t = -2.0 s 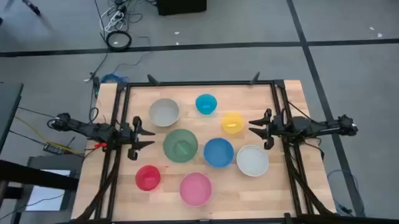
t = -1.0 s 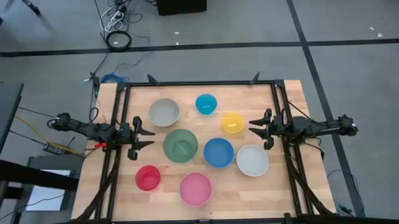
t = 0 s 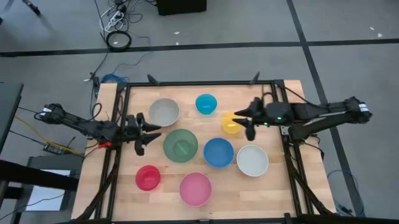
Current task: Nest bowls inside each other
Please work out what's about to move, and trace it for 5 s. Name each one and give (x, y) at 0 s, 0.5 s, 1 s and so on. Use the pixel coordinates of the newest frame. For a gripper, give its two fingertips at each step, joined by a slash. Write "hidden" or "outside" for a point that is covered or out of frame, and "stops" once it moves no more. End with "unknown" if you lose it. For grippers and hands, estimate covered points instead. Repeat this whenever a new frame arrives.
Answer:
gray bowl: (164, 112) (164, 112) (164, 112) (164, 112) (164, 112) (164, 112) (164, 112) (166, 112) (166, 109) (179, 134) (181, 144)
robot's left gripper: (161, 127)/(161, 134) (161, 126)/(161, 132) (157, 116)/(160, 121) (151, 116)/(154, 123) (154, 117)/(157, 123) stops
robot's right gripper: (232, 120)/(233, 115) (209, 134)/(209, 128) (206, 128)/(207, 122) (203, 114)/(206, 109) (183, 99)/(188, 93) (171, 105)/(177, 101) (176, 108)/(181, 103) (176, 110)/(180, 107) (174, 100)/(174, 100) (183, 121)/(183, 121) (182, 132)/(184, 128)

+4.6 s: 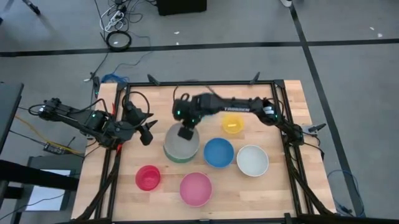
dark blue bowl: (219, 152) (219, 152) (219, 152) (219, 152) (219, 153) (218, 156) (218, 156) (218, 156) (214, 150) (201, 143) (185, 142)
robot's right gripper: (186, 125)/(186, 125) (183, 132)/(185, 127) (207, 124)/(210, 116) (218, 135)/(220, 127) (219, 146)/(220, 139) (217, 148)/(218, 141) (216, 141)/(217, 133) (219, 148)/(220, 141) (219, 141)/(219, 141) (201, 130)/(201, 130) (183, 129)/(183, 129)

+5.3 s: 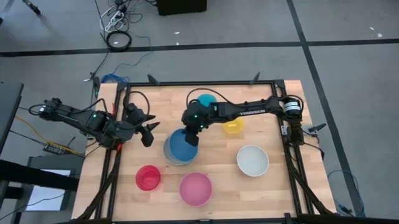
pink bowl: (196, 189) (196, 189) (196, 189) (196, 189) (196, 189) (195, 189) (194, 188) (190, 165) (186, 149) (182, 146) (180, 147)
robot's left gripper: (156, 117)/(159, 123) (157, 118)/(160, 124) (153, 132)/(156, 138) (153, 134)/(156, 140) (153, 134)/(156, 140) (154, 134)/(156, 141) (154, 134)/(156, 140) (157, 134)/(160, 140) (161, 135)/(163, 141) stops
robot's right gripper: (182, 133)/(183, 132) (183, 136)/(184, 130) (203, 157)/(204, 150) (202, 172)/(204, 164) (200, 178)/(203, 170) (196, 178)/(199, 171) (195, 177)/(195, 177) (191, 155)/(191, 155) (189, 133)/(189, 133) (187, 135)/(190, 131) (216, 132)/(219, 126)

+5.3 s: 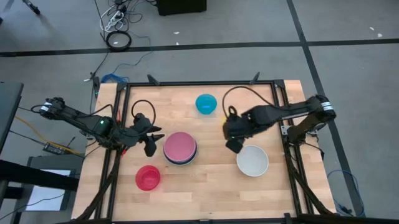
white bowl: (252, 161) (252, 161) (252, 161) (248, 158) (228, 139) (208, 132) (194, 139) (183, 144) stops
robot's right gripper: (235, 137)/(239, 131) (240, 159)/(244, 153) (238, 168)/(242, 163) (235, 170)/(236, 168) (215, 155)/(215, 155) (192, 142)/(192, 142) (182, 152)/(182, 152) (185, 158)/(186, 152) (222, 121)/(225, 115) (220, 130)/(224, 124) (222, 132)/(225, 128)

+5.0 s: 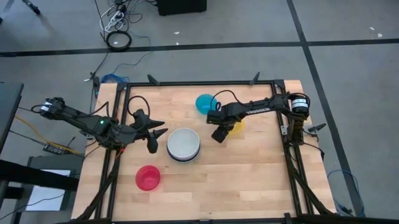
small yellow bowl: (233, 123) (216, 121) (198, 127) (192, 134) (186, 140) (183, 143) stops
small red bowl: (148, 178) (148, 178) (148, 178) (148, 178) (148, 178) (148, 178) (148, 178) (148, 178) (148, 178) (152, 175) (161, 163)
robot's left gripper: (165, 123)/(168, 129) (164, 120)/(167, 126) (164, 119)/(168, 125) (164, 119)/(168, 125) (164, 120)/(168, 126) (150, 148)/(152, 153) (143, 162)/(144, 169) (144, 163)/(145, 169) (146, 165)/(148, 171) (150, 170)/(150, 171) (165, 140)/(165, 140)
robot's right gripper: (222, 132)/(225, 128) (213, 129)/(213, 129) (189, 140)/(189, 140) (187, 146)/(187, 144) (187, 147)/(187, 142) (204, 142)/(206, 137) (208, 146)/(209, 142) (208, 147)/(209, 142) (207, 147)/(209, 142) (209, 146)/(210, 141) (215, 141)/(216, 137)

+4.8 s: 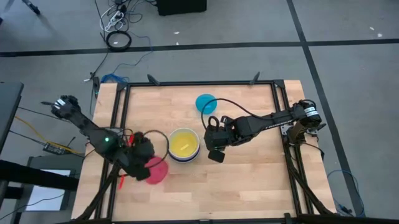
small red bowl: (155, 170) (170, 152) (181, 142) (183, 143) stops
robot's left gripper: (155, 156)/(155, 156) (173, 128)/(173, 128) (179, 131)/(179, 133) (177, 132)/(179, 139) (179, 131)/(180, 138) (172, 98)/(175, 106) (161, 88)/(164, 96) (158, 96)/(161, 104) (167, 139)/(170, 146) (176, 145)/(179, 152) (182, 144)/(184, 151)
robot's right gripper: (213, 142)/(214, 138) (219, 141)/(221, 137) (222, 142)/(224, 138) (222, 141)/(224, 137) (218, 136)/(221, 132) (181, 126)/(183, 123) (174, 135)/(175, 132) (180, 129)/(181, 126) (210, 117)/(212, 114) (206, 118)/(208, 113) (208, 115)/(208, 110)

